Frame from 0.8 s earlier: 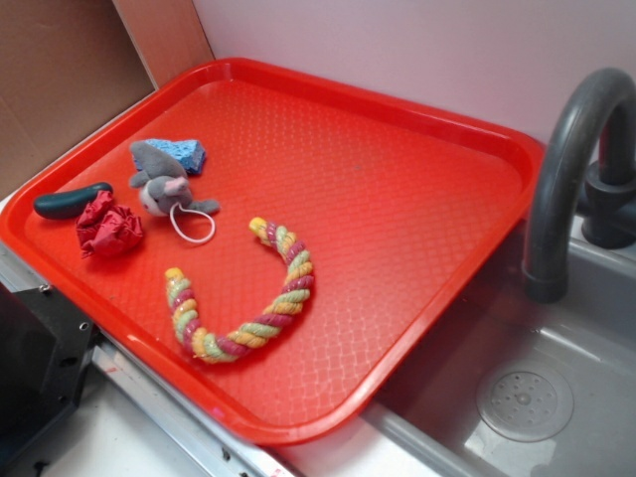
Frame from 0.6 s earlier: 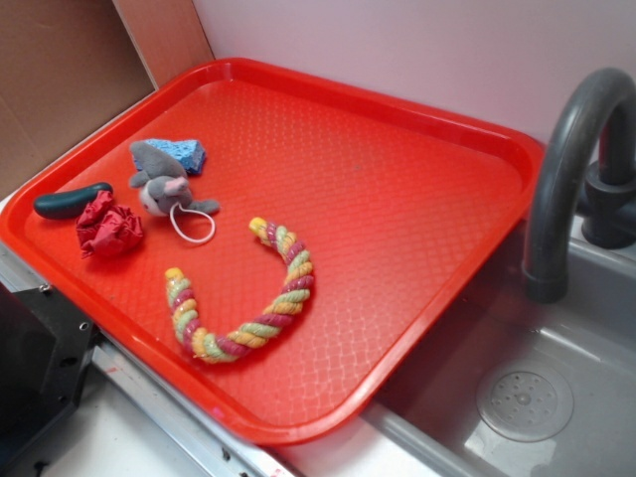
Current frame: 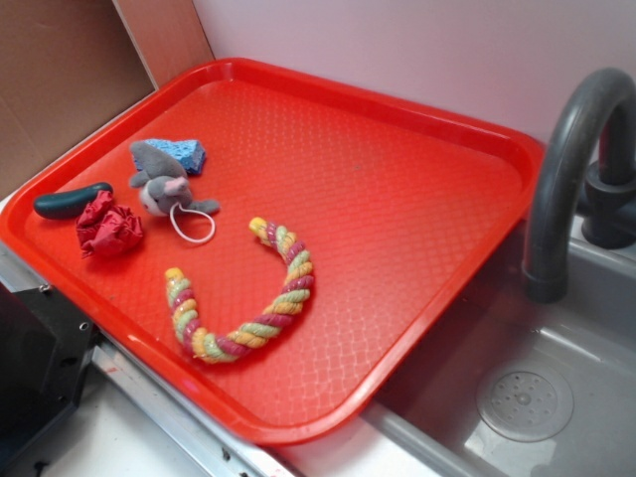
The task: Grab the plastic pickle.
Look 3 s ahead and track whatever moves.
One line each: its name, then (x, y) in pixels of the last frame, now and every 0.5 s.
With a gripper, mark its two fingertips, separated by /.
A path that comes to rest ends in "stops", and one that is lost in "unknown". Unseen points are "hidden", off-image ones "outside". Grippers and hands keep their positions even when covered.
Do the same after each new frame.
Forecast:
crumpled red paper: (109, 228) (109, 228) (109, 228) (109, 228) (112, 226) (117, 223) (120, 221)
robot's right gripper: outside outside outside (39, 140)/(41, 186) (79, 175)/(77, 221) (93, 186)/(91, 224) (81, 190)/(81, 216)

